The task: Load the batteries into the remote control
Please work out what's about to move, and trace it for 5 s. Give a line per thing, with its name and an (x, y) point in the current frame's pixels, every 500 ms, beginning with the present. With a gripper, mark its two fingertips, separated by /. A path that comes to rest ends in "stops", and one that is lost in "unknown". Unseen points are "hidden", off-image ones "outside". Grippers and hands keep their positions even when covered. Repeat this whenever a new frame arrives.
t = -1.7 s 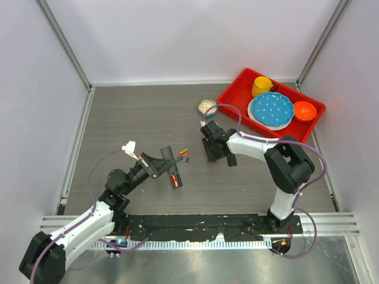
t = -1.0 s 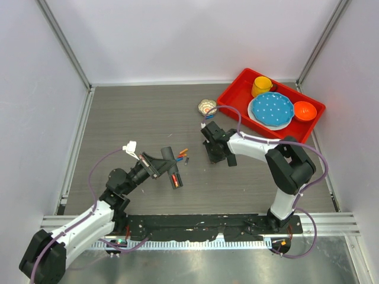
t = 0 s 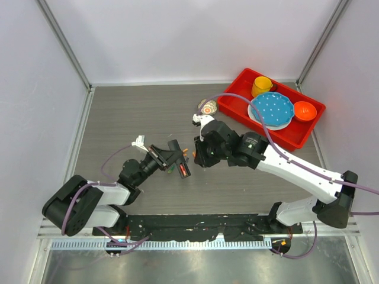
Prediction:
red-orange battery: (195, 156) (189, 165) (186, 170) (186, 171) (187, 171) (188, 172) (189, 172) (191, 173) stops
robot's left gripper: (181, 152)/(182, 151) (182, 151)/(182, 150) (182, 151)/(182, 150) (183, 153)/(183, 153) (183, 155)/(183, 154) (183, 155)/(183, 155) (184, 157)/(184, 156) (185, 159)/(186, 158) stops
robot's right gripper: (196, 161)/(198, 160) (191, 176)/(193, 175) (190, 178)/(192, 177) (189, 178)/(192, 177) (190, 177)/(192, 176) (191, 177)/(193, 176) (193, 177)/(195, 176) (194, 178)/(196, 176) (195, 177)/(197, 175) (196, 175)/(198, 174) (196, 175)/(200, 172)

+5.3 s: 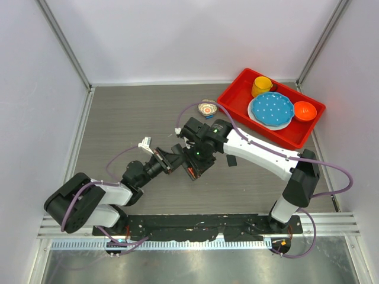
robot's right gripper: (196, 175)/(201, 172) (196, 173)/(201, 170) (196, 173)/(201, 170) (192, 164)/(197, 161) (197, 152)/(208, 151) (192, 163)/(199, 164) (192, 167)/(197, 169) (192, 167)/(195, 169) (191, 167)/(194, 169) (190, 168)/(194, 170) (193, 173)/(196, 175)

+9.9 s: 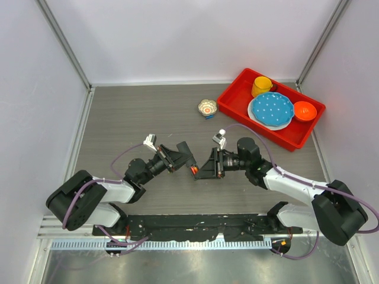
black remote control: (189, 160) (188, 160) (188, 160) (188, 159) (188, 159) (188, 159) (190, 161) (192, 164) (194, 166) (196, 166) (197, 163)
robot's left gripper: (192, 155)/(192, 154) (192, 155)/(192, 154) (191, 154)/(191, 153) (192, 154)/(192, 153) (192, 154)/(192, 153) (192, 154)/(192, 153) (192, 154)/(192, 153) (197, 160)/(197, 159) (197, 160)/(198, 159) (199, 157)/(199, 157) (200, 156)/(200, 156)
robot's right gripper: (195, 175)/(197, 177) (194, 175)/(196, 176) (194, 174)/(195, 175) (193, 174)/(195, 175) (193, 174)/(195, 175) (193, 173)/(194, 175) (193, 173)/(195, 175) (192, 166)/(194, 169) (193, 166)/(195, 169) (197, 171)/(200, 173) (199, 175)/(201, 177)

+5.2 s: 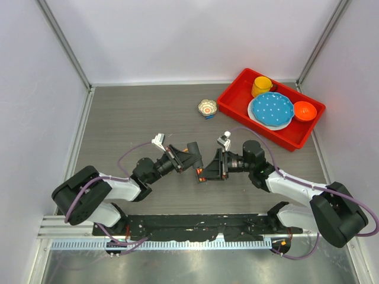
black remote control: (197, 162) (196, 162) (196, 162) (196, 162) (196, 162) (196, 162) (196, 161) (195, 160) (195, 159) (189, 153) (181, 151)
red-orange battery: (202, 175) (202, 174) (201, 173) (202, 175) (202, 175) (202, 175) (202, 174) (201, 172) (200, 170) (195, 164) (189, 162)
robot's left gripper: (200, 156)/(200, 155) (200, 157)/(200, 156) (200, 156)/(200, 155) (200, 156)/(200, 155) (200, 156)/(200, 156) (200, 157)/(200, 156) (200, 156)/(200, 155) (198, 154)/(199, 153) (198, 151)/(198, 151) (198, 151)/(198, 150) (174, 137)/(174, 136)
robot's right gripper: (199, 175)/(201, 177) (199, 175)/(200, 176) (199, 174)/(200, 175) (197, 168)/(200, 170) (197, 170)/(200, 171) (195, 173)/(197, 174) (195, 173)/(198, 174) (196, 173)/(198, 174) (195, 174)/(197, 175) (195, 174)/(197, 175) (205, 160)/(212, 162)

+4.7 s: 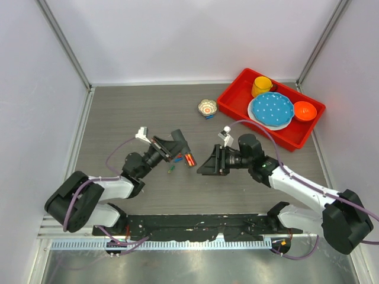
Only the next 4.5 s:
black remote control: (184, 148) (179, 153) (175, 159) (172, 163) stops
red-orange battery: (191, 159) (187, 165) (182, 170) (178, 175) stops
robot's left gripper: (186, 142)/(186, 141) (173, 143)/(173, 142) (174, 155)/(174, 154) (175, 157)/(175, 156) stops
robot's right gripper: (198, 171)/(202, 172) (222, 156)/(233, 158) (229, 161)/(241, 161) (226, 159)/(236, 159) (225, 159)/(235, 158) (225, 159)/(233, 159) (222, 158)/(231, 159) (221, 161)/(233, 160) (222, 161)/(232, 160) (221, 160)/(230, 159)

